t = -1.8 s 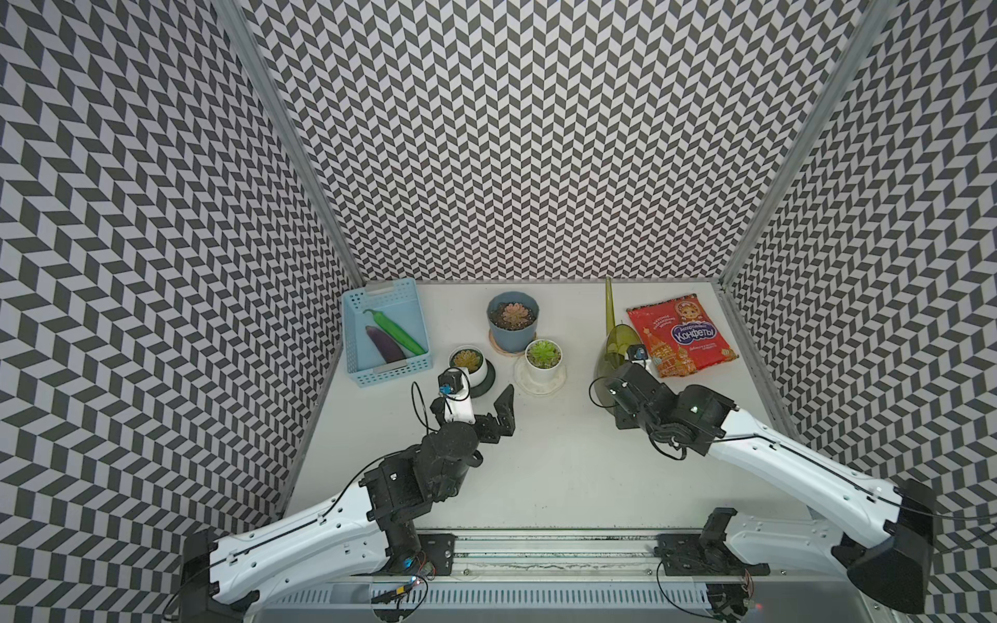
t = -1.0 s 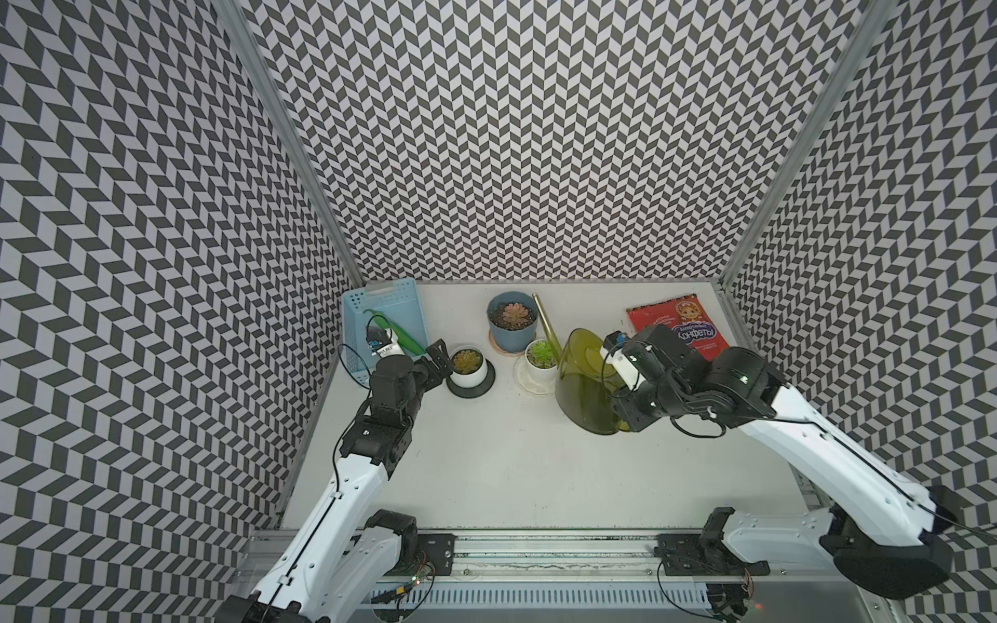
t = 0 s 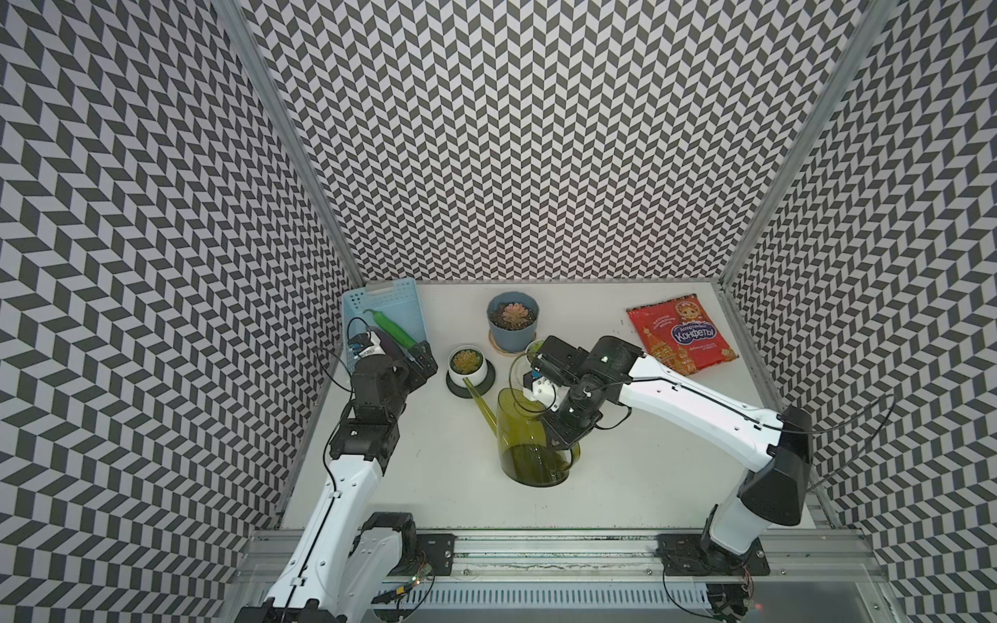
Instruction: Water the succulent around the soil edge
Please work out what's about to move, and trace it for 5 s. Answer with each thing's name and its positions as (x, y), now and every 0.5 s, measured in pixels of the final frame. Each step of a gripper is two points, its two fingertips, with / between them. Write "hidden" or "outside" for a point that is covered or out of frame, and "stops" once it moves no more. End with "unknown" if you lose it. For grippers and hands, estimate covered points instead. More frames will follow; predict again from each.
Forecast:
translucent green watering can: (533, 435) (523, 431) (527, 427) (534, 424) (541, 419) (542, 411) (536, 402) (531, 399) (527, 399) (520, 404) (515, 410)
robot's right gripper: (550, 449)/(558, 442) (538, 444)/(546, 438) (540, 439)/(549, 433) (549, 436)/(557, 430) (554, 432)/(563, 427) (556, 426)/(565, 421) (550, 417)/(559, 412) (544, 413)/(553, 408) (541, 413)/(550, 408) (535, 415)/(543, 410) (530, 421)/(538, 416)

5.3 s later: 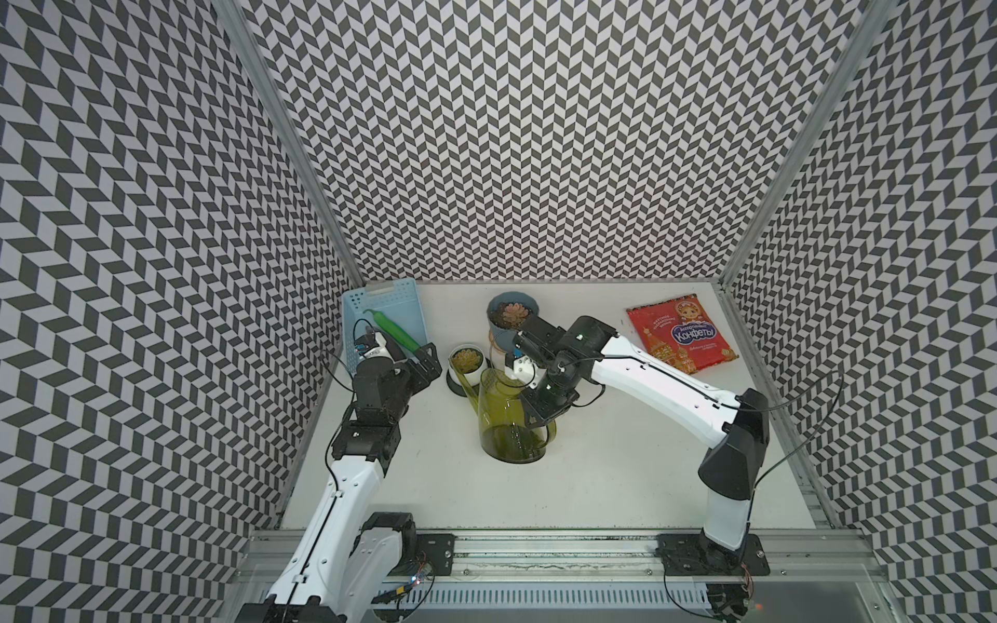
translucent green watering can: (513, 414) (521, 421) (529, 426) (533, 421) (537, 416) (542, 409) (546, 388) (566, 368) (595, 348) (618, 333) (616, 338)
robot's right gripper: (527, 426)/(536, 420) (534, 436)/(542, 430) (544, 440)/(553, 434) (547, 437)/(556, 431) (551, 432)/(560, 426) (553, 427)/(562, 422) (561, 414)/(570, 408) (594, 376)/(604, 372) (621, 364)/(633, 362) (626, 367)/(638, 366) (617, 367)/(627, 366)

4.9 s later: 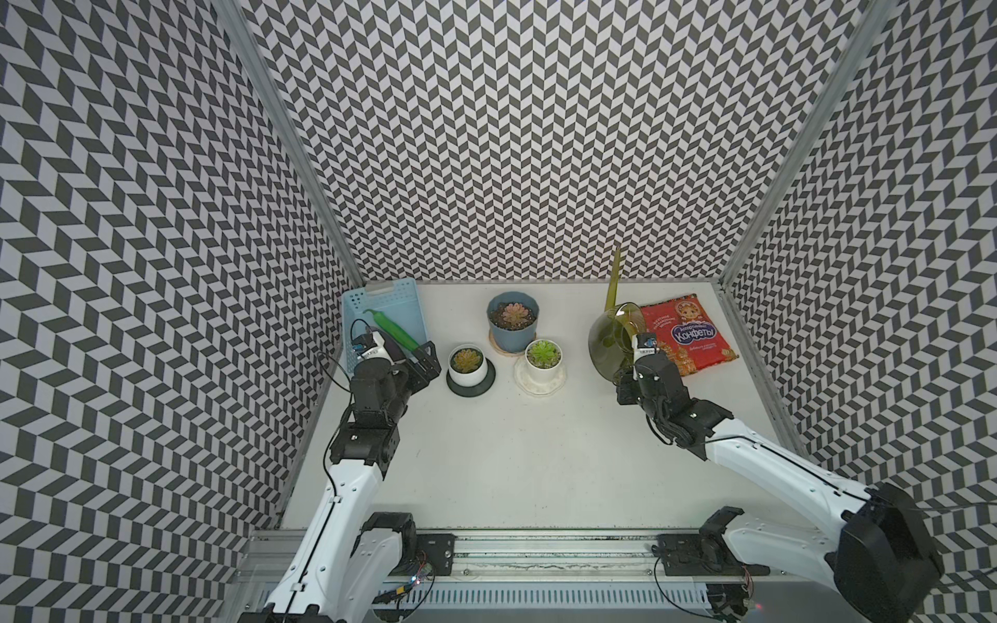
translucent green watering can: (618, 336) (604, 346) (597, 344) stops
robot's left gripper: (397, 365)/(430, 345) (398, 366)/(432, 346) (399, 366)/(432, 346) (399, 367)/(432, 347) (397, 367)/(430, 347) (388, 363)/(423, 343) (372, 367)/(407, 344) (371, 376)/(409, 359) (383, 367)/(423, 358) (395, 355)/(435, 352) (399, 356)/(439, 355)
robot's right gripper: (620, 369)/(631, 369) (607, 377)/(617, 376) (598, 373)/(607, 373) (592, 378)/(613, 377) (597, 362)/(636, 363) (658, 334)/(701, 349) (681, 342)/(723, 360) (693, 348)/(734, 369) (697, 347)/(739, 368) (694, 353)/(736, 370) (672, 361)/(712, 368)

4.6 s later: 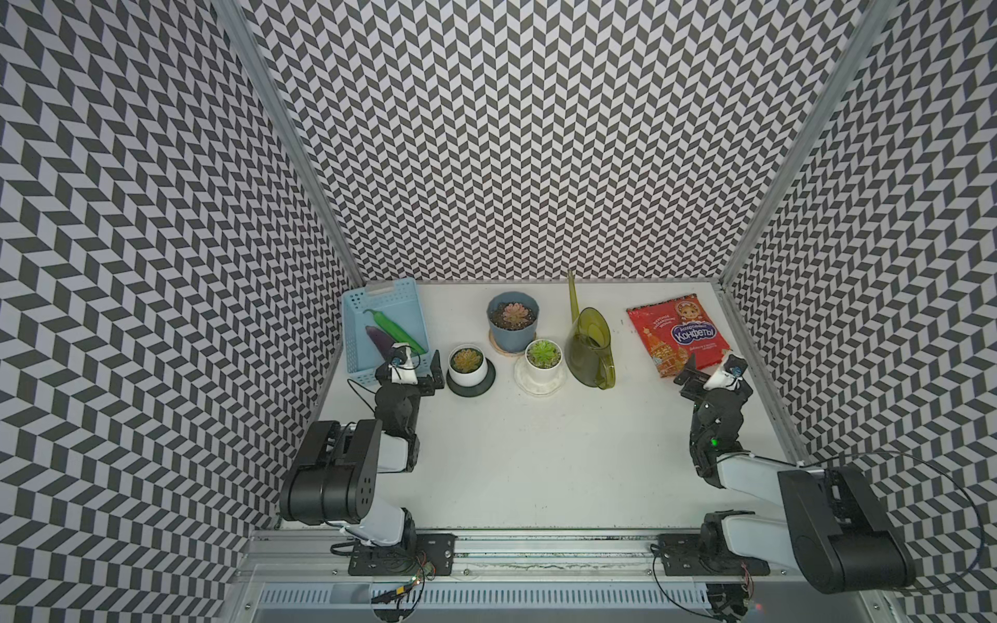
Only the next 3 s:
robot's right gripper: (692, 355)/(734, 371) (667, 363)/(707, 368) (659, 351)/(698, 352) (656, 354)/(694, 353) (655, 354)/(694, 354) (655, 354)/(694, 354) (654, 366)/(694, 363)

